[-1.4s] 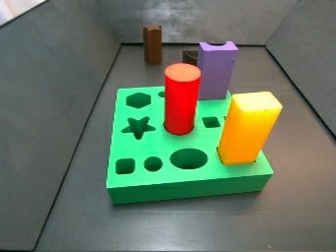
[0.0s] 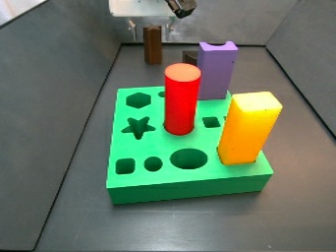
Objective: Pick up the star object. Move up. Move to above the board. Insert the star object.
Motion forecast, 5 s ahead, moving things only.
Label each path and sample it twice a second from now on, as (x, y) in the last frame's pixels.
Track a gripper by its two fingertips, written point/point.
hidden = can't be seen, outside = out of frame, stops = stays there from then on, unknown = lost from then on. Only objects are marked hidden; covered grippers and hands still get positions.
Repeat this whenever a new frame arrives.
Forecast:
brown star peg: (153, 45) (151, 45) (150, 45) (148, 35) (147, 19) (146, 2) hidden hidden hidden hidden hidden
gripper: (167, 40)/(139, 40) (158, 40)/(145, 40) (158, 40)/(145, 40) (157, 32)/(144, 32) (157, 14)/(143, 15) outside outside outside outside outside outside

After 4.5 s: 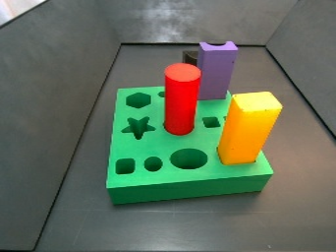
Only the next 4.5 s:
brown star peg: hidden hidden (135, 9) (121, 33) (125, 61) (128, 89) (129, 102) (131, 103) (135, 109) (136, 113)
gripper: outside outside outside (139, 31)/(109, 30) (134, 74)/(110, 69) (138, 89)/(117, 82) (140, 100)/(122, 91) (138, 103)/(124, 92) (147, 110)/(135, 97) (147, 120)/(139, 107)

